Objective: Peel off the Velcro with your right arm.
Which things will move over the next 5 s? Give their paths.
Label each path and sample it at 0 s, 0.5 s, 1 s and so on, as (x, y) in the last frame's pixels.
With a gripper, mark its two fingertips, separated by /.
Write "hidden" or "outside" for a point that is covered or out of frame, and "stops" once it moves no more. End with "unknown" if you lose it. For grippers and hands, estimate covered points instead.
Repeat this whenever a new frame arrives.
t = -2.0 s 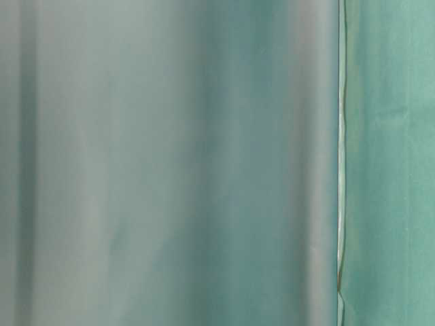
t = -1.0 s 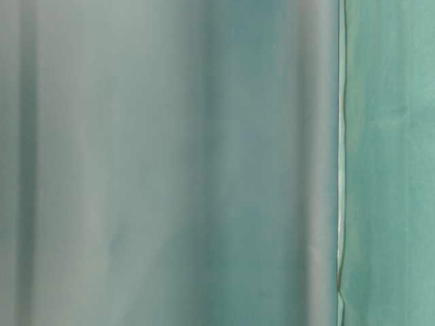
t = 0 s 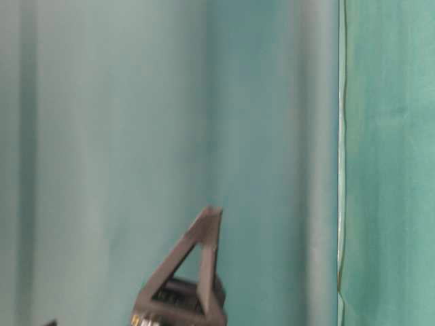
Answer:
black Velcro strap: hidden hidden hidden hidden hidden hidden hidden hidden (245, 139) (187, 160) (147, 215)
left gripper: (215, 208)/(213, 211) (268, 158)/(265, 160) (353, 181)/(351, 176) (388, 183)/(386, 178) (422, 185)/(422, 180) (434, 184)/(434, 181) (434, 181)/(434, 180) (380, 175)/(382, 175) (292, 166)/(296, 169) (200, 179)/(207, 183) (158, 233)/(173, 235)

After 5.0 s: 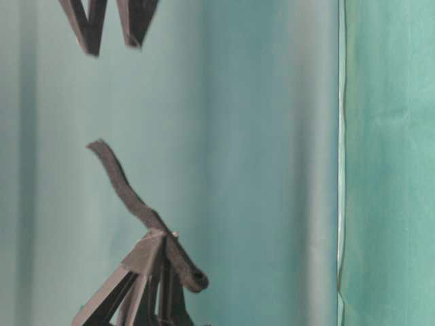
black Velcro strap: (147, 215) (147, 222) (147, 222) (147, 222) (147, 222) (148, 222) (149, 222) (150, 222) stops
right gripper: (92, 54)/(134, 46) (102, 117)/(152, 120) (100, 134)/(151, 142) (94, 142)/(148, 150) (98, 144)/(150, 151) (103, 147)/(159, 154) (106, 145)/(159, 151) (108, 142)/(160, 147) (111, 140)/(160, 144) (116, 139)/(161, 142) (120, 137)/(162, 141)

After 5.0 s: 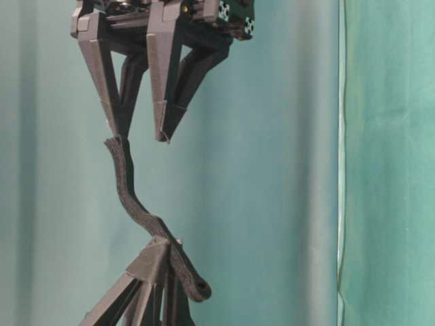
black Velcro strap: (152, 221) (152, 221) (153, 222) (154, 224) (155, 224) (156, 225) (157, 226) (159, 230) (164, 230) (176, 230) (181, 228)
left gripper: (162, 239)/(177, 240) (163, 239)/(177, 241) (166, 240)/(181, 242) (168, 241)/(183, 243) (170, 242)/(184, 244) (173, 242)/(186, 245) (174, 243)/(188, 246) stops
right gripper: (120, 137)/(162, 141) (127, 138)/(164, 140) (119, 142)/(156, 144) (118, 146)/(150, 148) (116, 147)/(128, 148) (118, 147)/(125, 149) (121, 148)/(128, 149) (145, 174)/(152, 175) (159, 200)/(168, 200) (189, 225)/(197, 224) (209, 253)/(218, 251)

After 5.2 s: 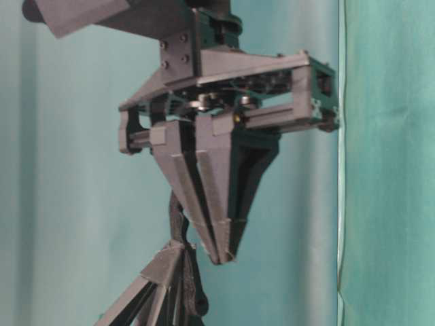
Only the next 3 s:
black Velcro strap: (184, 228) (188, 229) (193, 232) (195, 233) (198, 235) (200, 238) (203, 240)
left gripper: (177, 243)/(190, 246) (177, 242)/(190, 245) (181, 240)/(194, 243) (178, 239)/(192, 243) (182, 241)/(195, 245) (185, 242)/(197, 245) (188, 242)/(199, 245)
right gripper: (217, 264)/(226, 261) (242, 301)/(253, 298) (244, 325)/(255, 325) (264, 325)/(277, 325) (279, 325)/(293, 325) (293, 325)/(307, 325) (304, 325)/(318, 325)

